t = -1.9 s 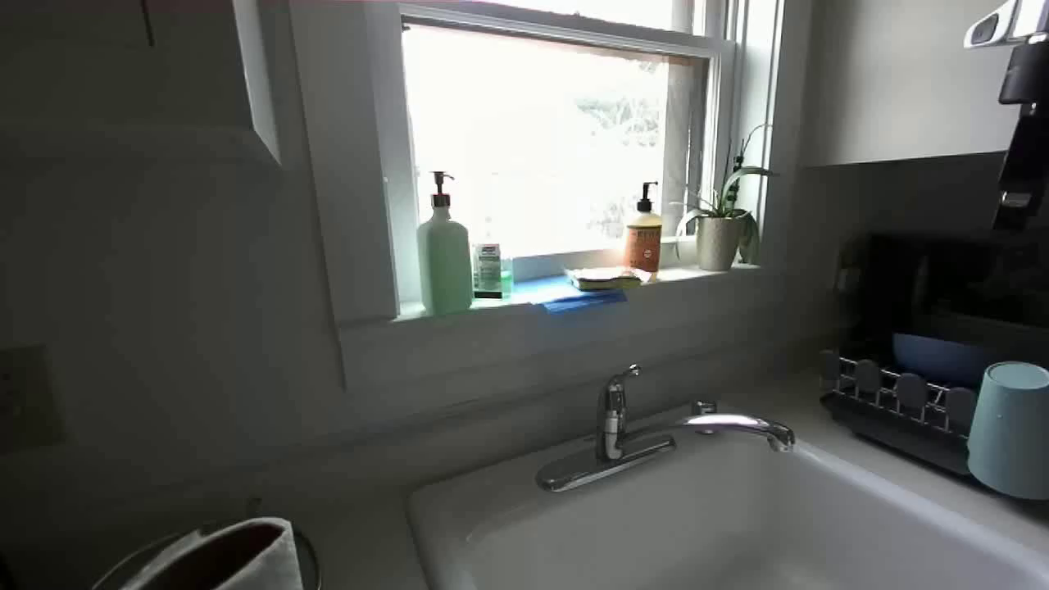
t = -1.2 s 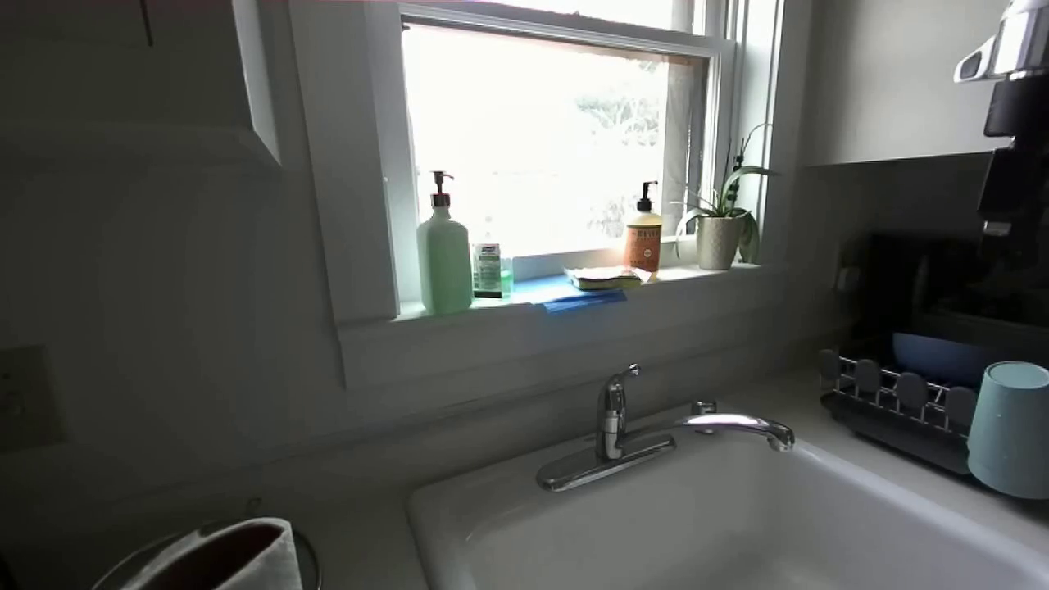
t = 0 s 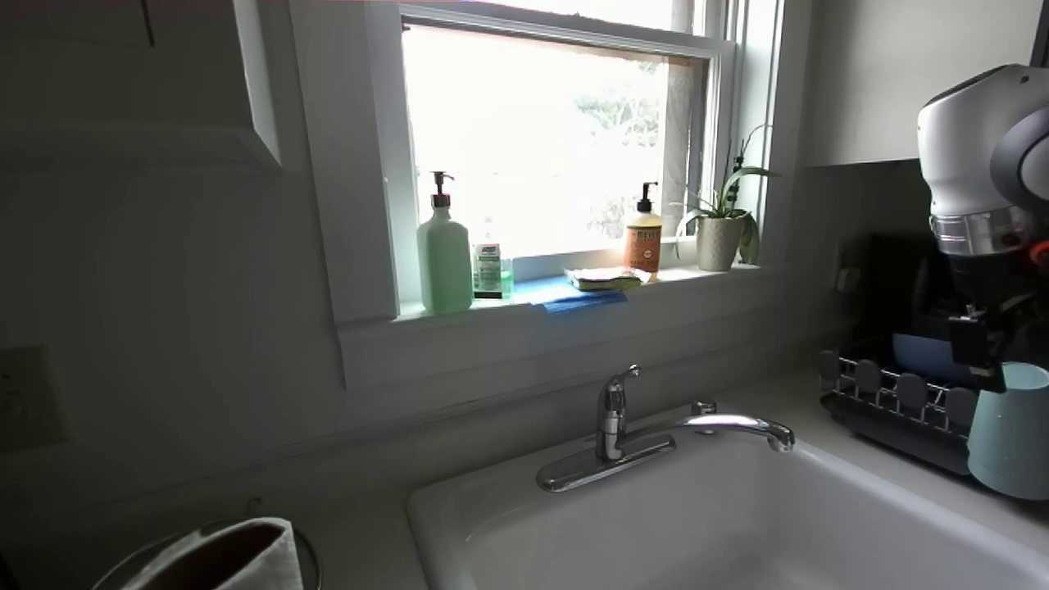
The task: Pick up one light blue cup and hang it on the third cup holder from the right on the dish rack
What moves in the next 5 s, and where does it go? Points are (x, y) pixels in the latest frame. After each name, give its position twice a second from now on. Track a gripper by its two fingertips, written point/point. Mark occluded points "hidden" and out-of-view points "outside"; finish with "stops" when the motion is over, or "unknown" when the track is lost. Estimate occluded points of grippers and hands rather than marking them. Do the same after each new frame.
light blue cup: (1015, 431) (1015, 431) (1015, 431) (1016, 428) (1022, 413) (1027, 384) (1029, 365) (1030, 374) (1029, 378) (1021, 352) (1010, 333)
gripper: (1042, 355)/(995, 388) (1044, 355)/(1003, 393) (1042, 365)/(1011, 398) (1036, 367)/(1011, 394) (1039, 354)/(1014, 382) outside/(1026, 352) outside/(1027, 331) outside/(1026, 345) (1045, 319)/(1021, 348) outside/(1023, 321) (1044, 277)/(1016, 304)

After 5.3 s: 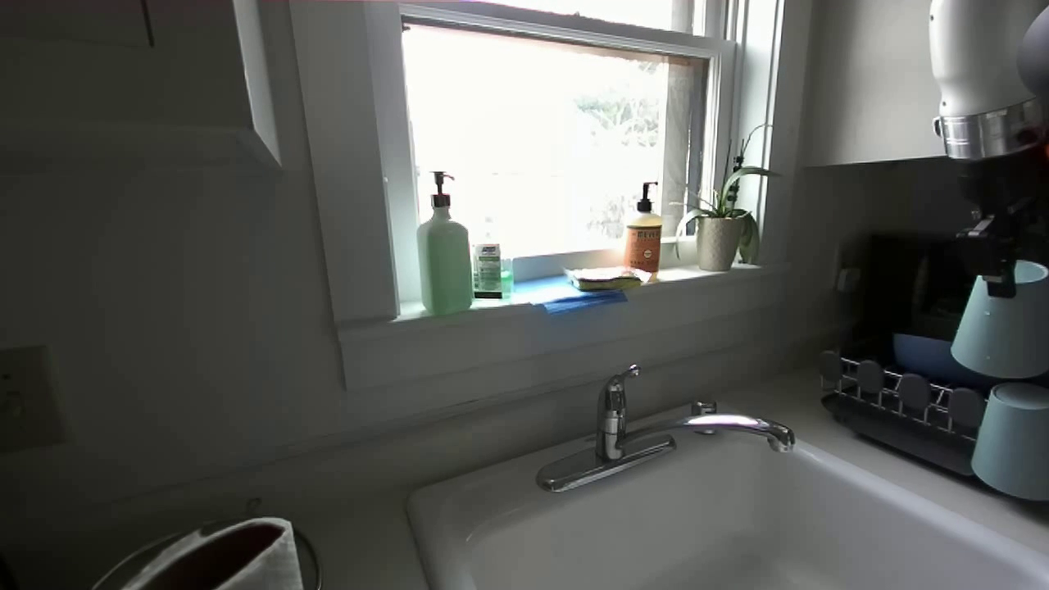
light blue cup: (1003, 321) (949, 324) (894, 333) (906, 340) (918, 345) (913, 350) (905, 356) (899, 364) (904, 384) (910, 406) (910, 406)
gripper: (1036, 267)/(1006, 293) (976, 261)/(940, 277) (924, 290)/(889, 302) (934, 297)/(898, 310) (945, 300)/(908, 313) (934, 307)/(898, 320) (920, 313)/(886, 326) (906, 318)/(873, 331) (911, 333)/(880, 349) (933, 326)/(891, 354) (953, 311)/(910, 339)

